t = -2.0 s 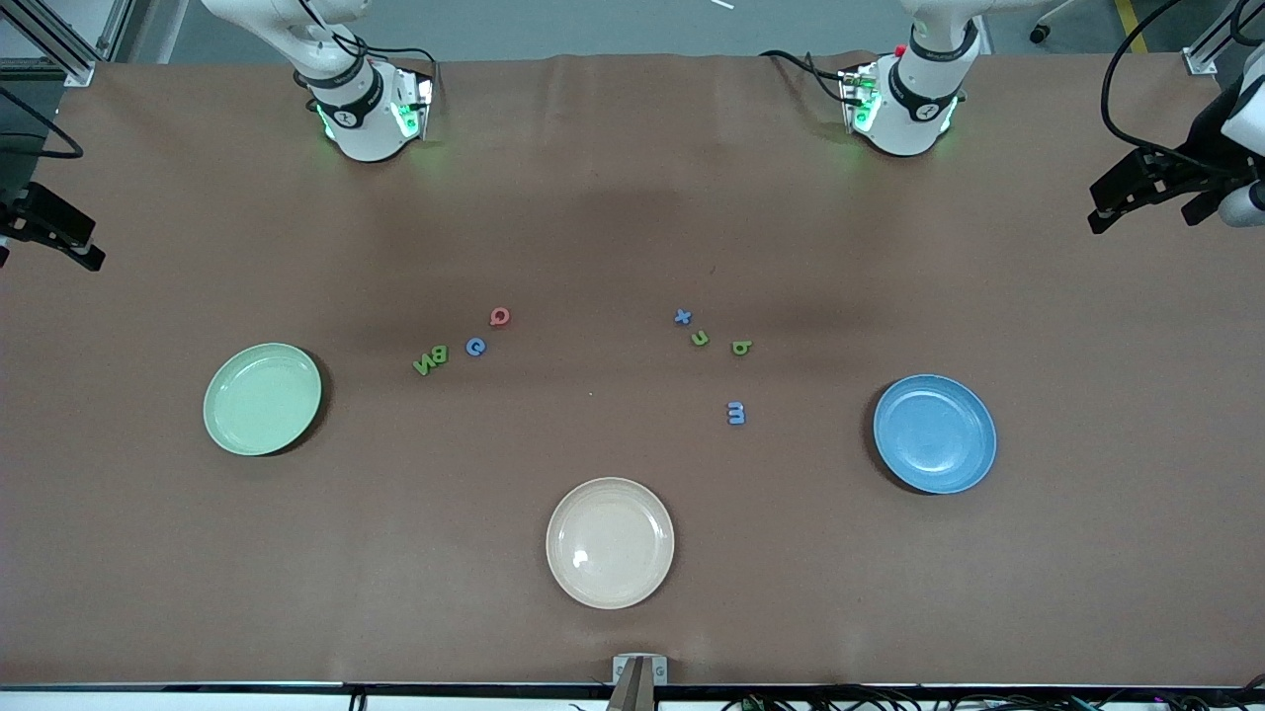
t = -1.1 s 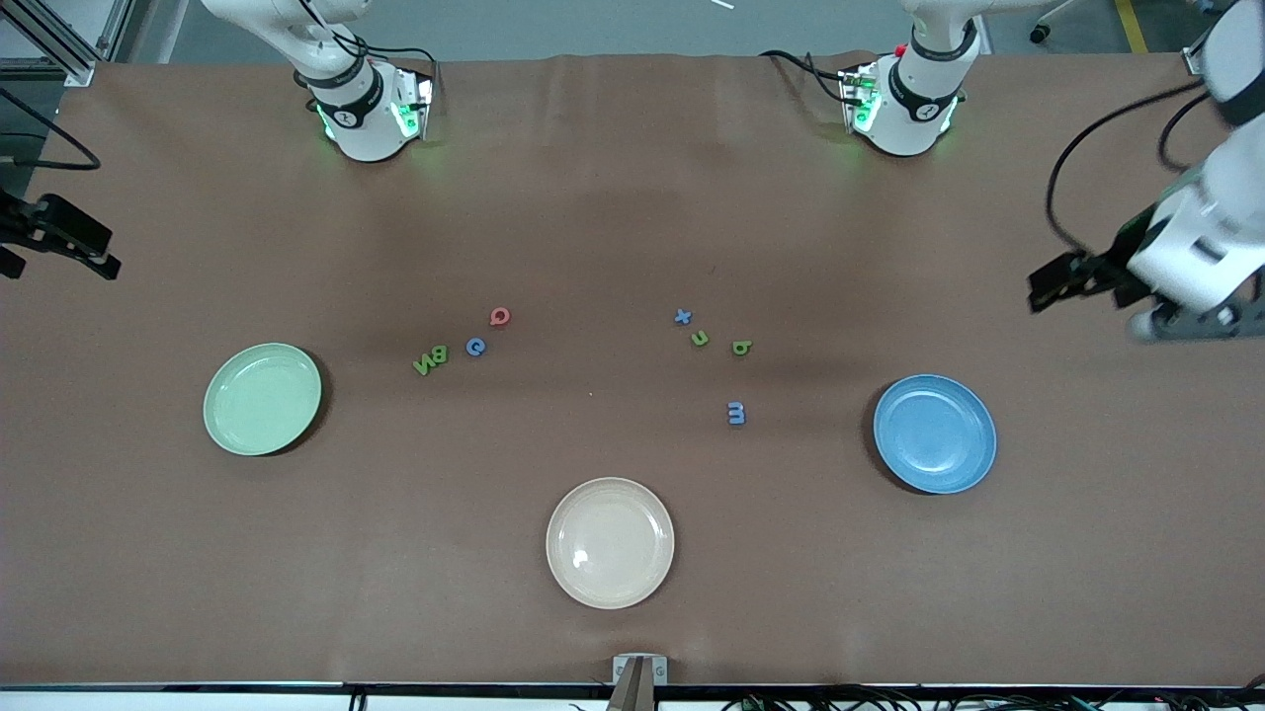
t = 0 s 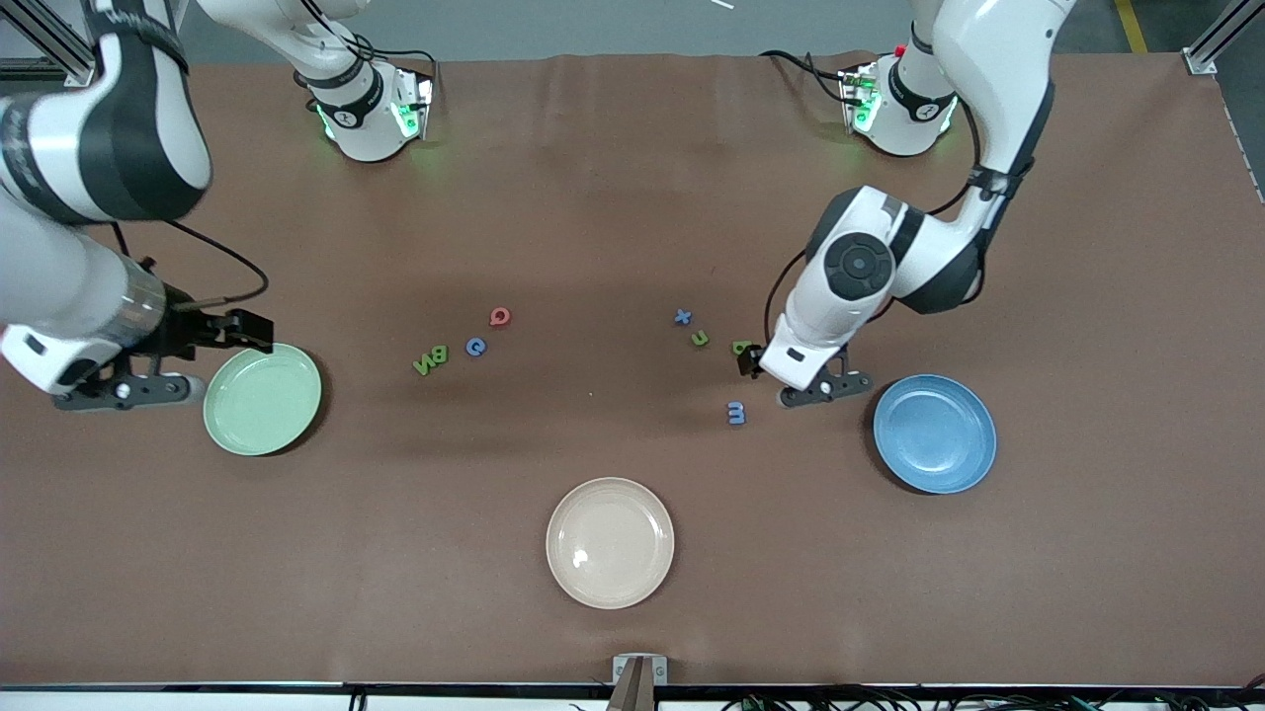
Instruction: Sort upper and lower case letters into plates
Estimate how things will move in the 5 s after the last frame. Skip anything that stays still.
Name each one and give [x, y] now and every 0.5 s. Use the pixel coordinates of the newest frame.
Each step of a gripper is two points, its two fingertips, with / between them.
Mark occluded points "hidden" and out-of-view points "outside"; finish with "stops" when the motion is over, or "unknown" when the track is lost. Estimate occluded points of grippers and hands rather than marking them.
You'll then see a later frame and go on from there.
green letter p: [741, 348] hidden hidden hidden hidden hidden hidden hidden hidden [949, 423] [949, 423]
robot's left gripper: [754, 372]/[805, 361] [734, 354]/[774, 343] [728, 360]/[763, 347] [729, 360]/[757, 346] [733, 354]/[755, 341] [739, 350]/[756, 340] [832, 413]/[850, 401] [940, 430]/[957, 417] [928, 436]/[964, 407] [793, 428]/[831, 398] [723, 431]/[752, 408]
robot's right gripper: [199, 352]/[270, 347] [290, 349]/[347, 369] [366, 342]/[409, 369] [385, 347]/[422, 378] [400, 358]/[433, 387] [408, 359]/[432, 381] [412, 362]/[430, 378] [416, 365]/[428, 376] [400, 358]/[414, 369] [281, 376]/[299, 382] [231, 389]/[249, 390]

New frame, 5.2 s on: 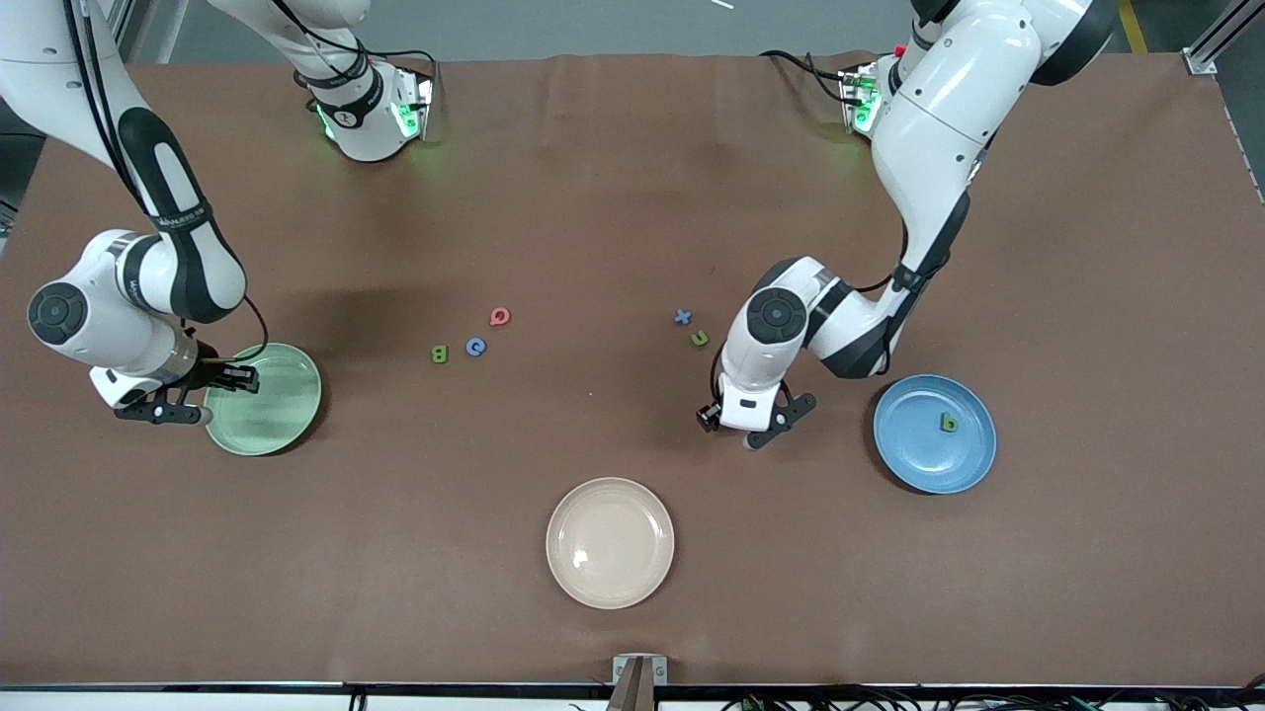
robot's left gripper: [715, 424]/[741, 405] [725, 411]/[742, 399] [733, 410]/[744, 402] [856, 430]/[867, 419] [963, 393]/[976, 384] [947, 403]/[963, 393] [886, 411]/[927, 381] [773, 384]/[811, 351] [708, 372]/[739, 341] [687, 369]/[714, 343] [681, 363]/[705, 340]
robot's right gripper: [236, 387]/[254, 389] [245, 377]/[262, 378] [247, 375]/[271, 377] [228, 370]/[279, 379] [320, 349]/[366, 373] [370, 348]/[419, 366] [397, 360]/[449, 353] [401, 365]/[451, 357] [409, 361]/[447, 355] [416, 358]/[450, 353] [422, 358]/[448, 354]

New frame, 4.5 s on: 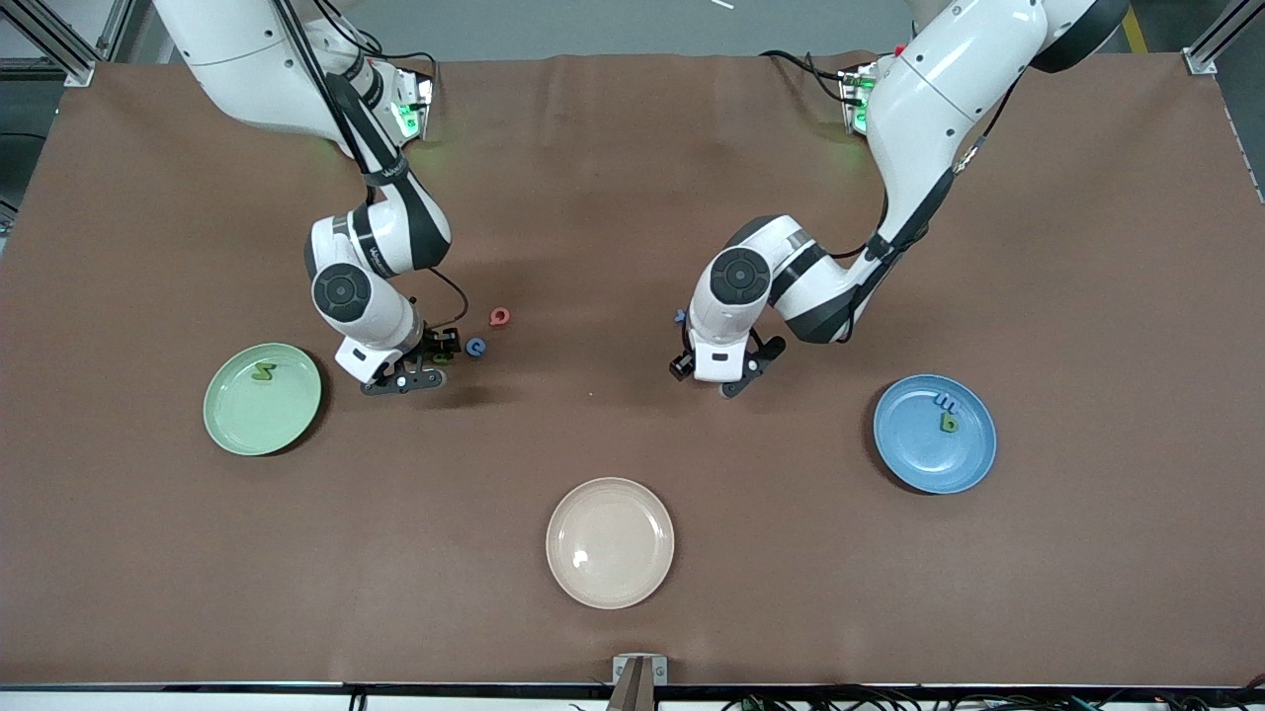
green letter B: [439, 354] hidden hidden hidden hidden hidden hidden hidden [294, 383] hidden [294, 383]
robot's left gripper: [687, 369]/[714, 343] [681, 363]/[705, 340] [687, 362]/[709, 339] [695, 350]/[717, 326] [692, 351]/[713, 328] [693, 349]/[713, 328] [694, 348]/[708, 333] [738, 380]/[746, 370] [880, 426]/[890, 416] [950, 431]/[966, 416] [908, 431]/[945, 397]
robot's right gripper: [416, 358]/[450, 353] [422, 358]/[448, 354] [427, 359]/[445, 356] [427, 360]/[442, 358] [339, 368]/[355, 366] [264, 379]/[280, 376] [276, 391]/[290, 387] [286, 388]/[302, 384] [276, 373]/[328, 368] [374, 346]/[425, 361] [431, 336]/[475, 358]

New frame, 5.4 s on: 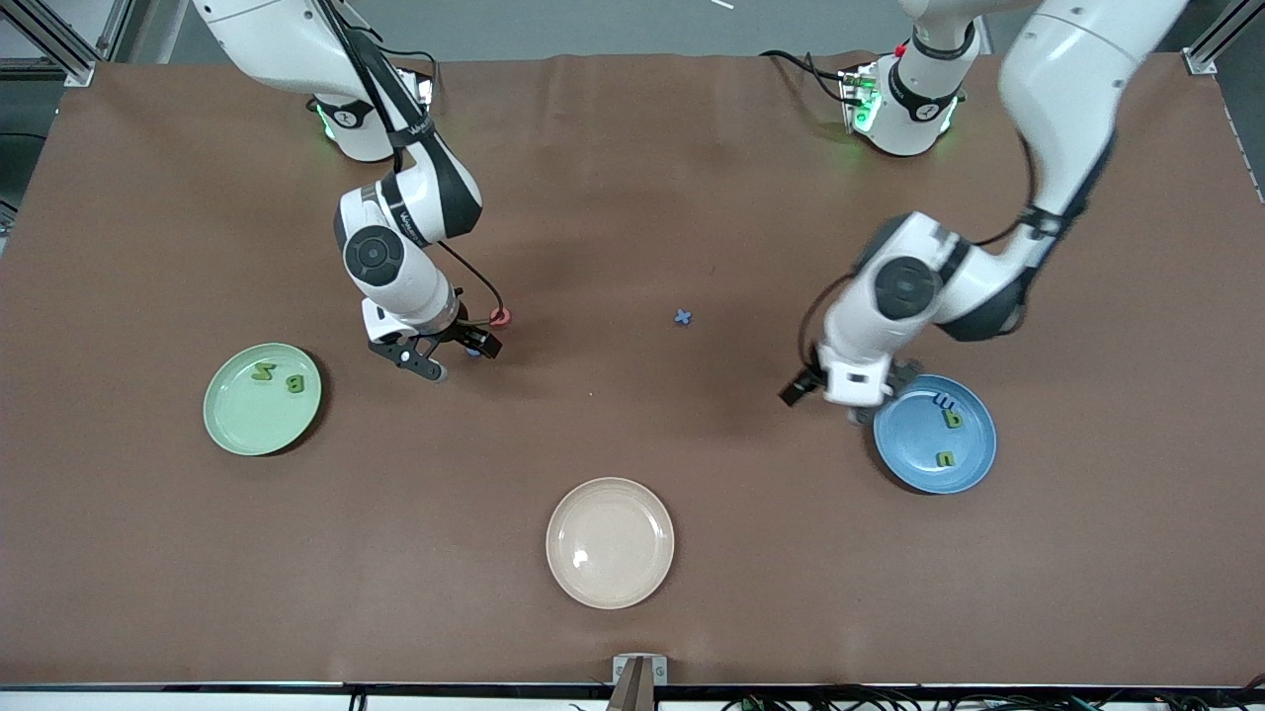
blue letter G: [474, 346] hidden [474, 346] [474, 346] [474, 346] hidden hidden hidden hidden [251, 411] [251, 411]
robot's left gripper: [796, 397]/[834, 363] [692, 335]/[722, 298] [694, 330]/[712, 291] [677, 330]/[694, 291] [675, 324]/[689, 291] [679, 329]/[684, 317] [725, 384]/[729, 371] [804, 431]/[810, 418] [869, 450]/[877, 438] [919, 457]/[929, 445] [920, 452]/[930, 441]
robot's right gripper: [447, 332]/[490, 352] [453, 341]/[494, 360] [461, 346]/[489, 360] [470, 350]/[485, 357] [470, 349]/[485, 357] [366, 372]/[384, 376] [245, 400]/[263, 399] [242, 416]/[259, 413] [228, 420]/[266, 412] [274, 371]/[328, 368] [406, 327]/[460, 332]

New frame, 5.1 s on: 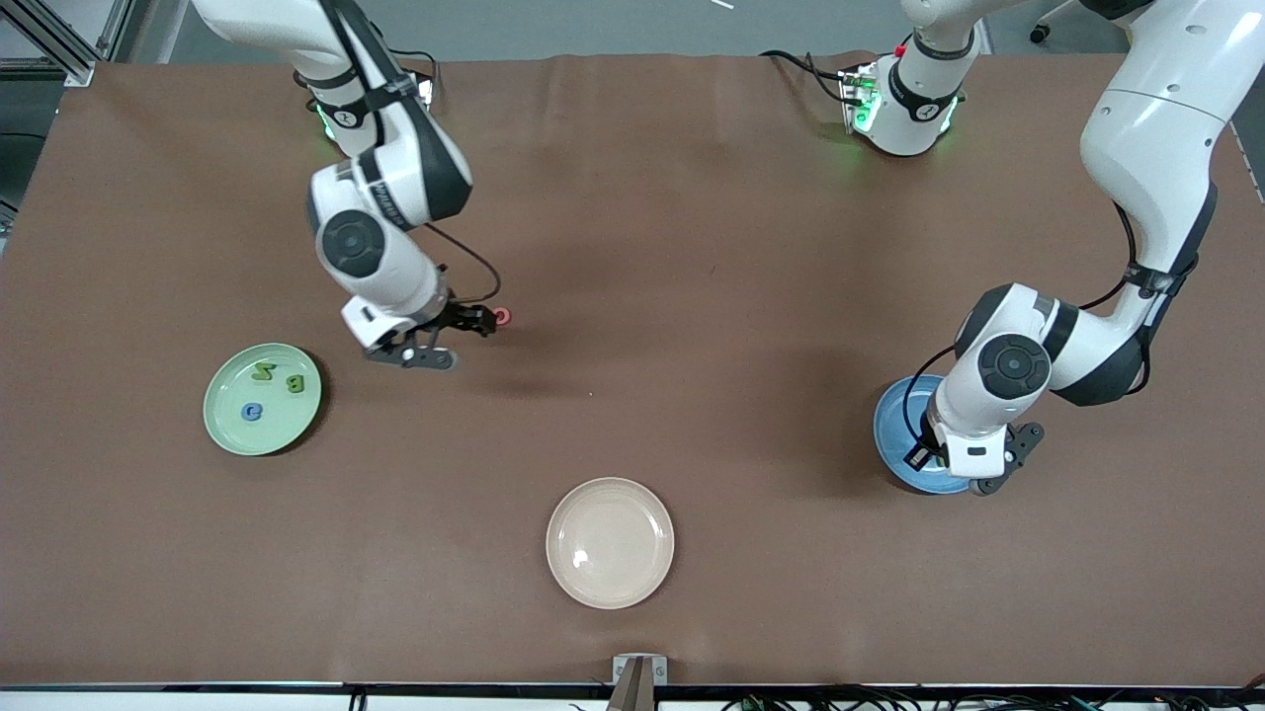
robot's left gripper: [920, 451]/[929, 440] [920, 457]/[948, 426] [956, 462]/[997, 418] [1027, 450]/[1092, 415] [1070, 398]/[1153, 385] [1074, 319]/[1156, 310] [1100, 261]/[1184, 254] [1096, 261]/[1179, 255] [1039, 265]/[1119, 266] [1053, 289]/[1131, 288] [1052, 283]/[1132, 282]
robot's right gripper: [429, 325]/[482, 331] [461, 321]/[510, 324] [469, 320]/[517, 322] [477, 320]/[514, 321] [481, 319]/[512, 320] [487, 321]/[509, 322] [486, 320]/[505, 320] [343, 345]/[364, 342] [227, 394]/[250, 390] [248, 429]/[269, 424] [260, 435]/[279, 430]

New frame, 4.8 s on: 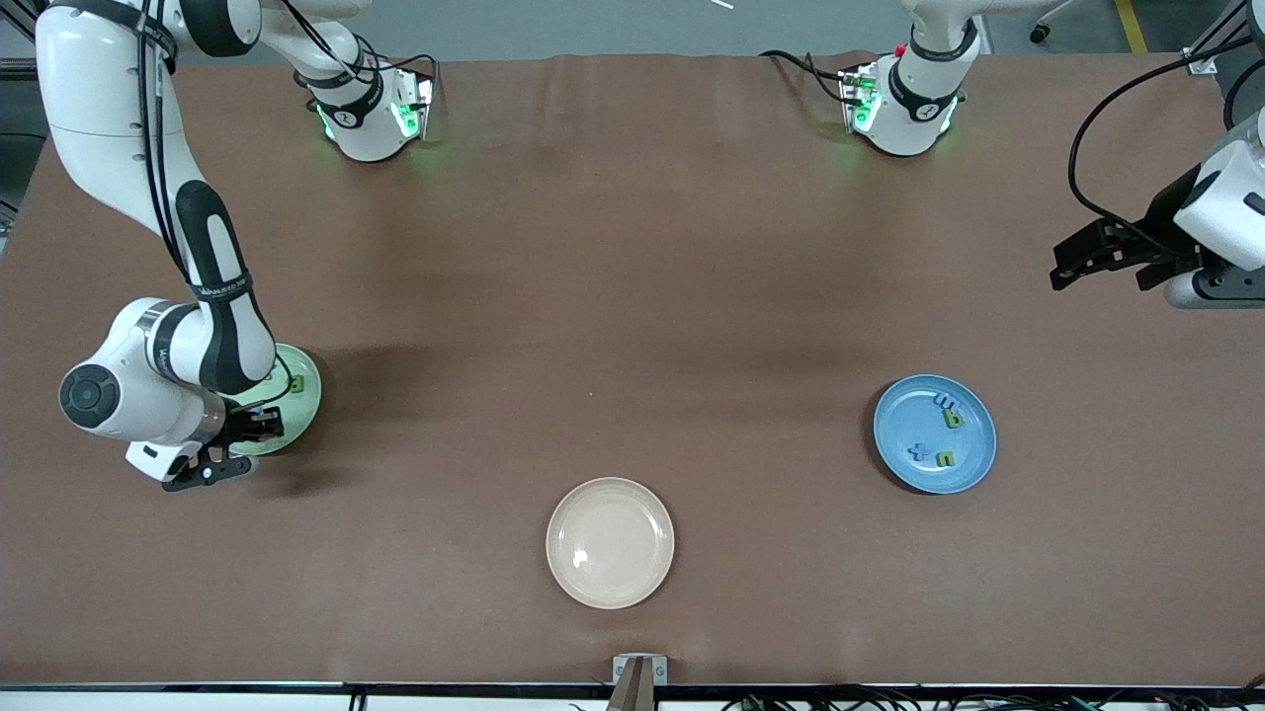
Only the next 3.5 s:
robot's left gripper: [1052, 288]/[1132, 286] [1053, 281]/[1134, 280] [1055, 282]/[1135, 280] [1061, 282]/[1142, 280] [1067, 268]/[1151, 265] [1072, 248]/[1156, 244] stops
robot's right gripper: [259, 437]/[279, 432] [258, 434]/[278, 429] [250, 423]/[300, 414] [212, 356]/[272, 351] [109, 285]/[184, 279] [71, 275]/[150, 270] [77, 275]/[158, 269] [66, 274]/[149, 269]

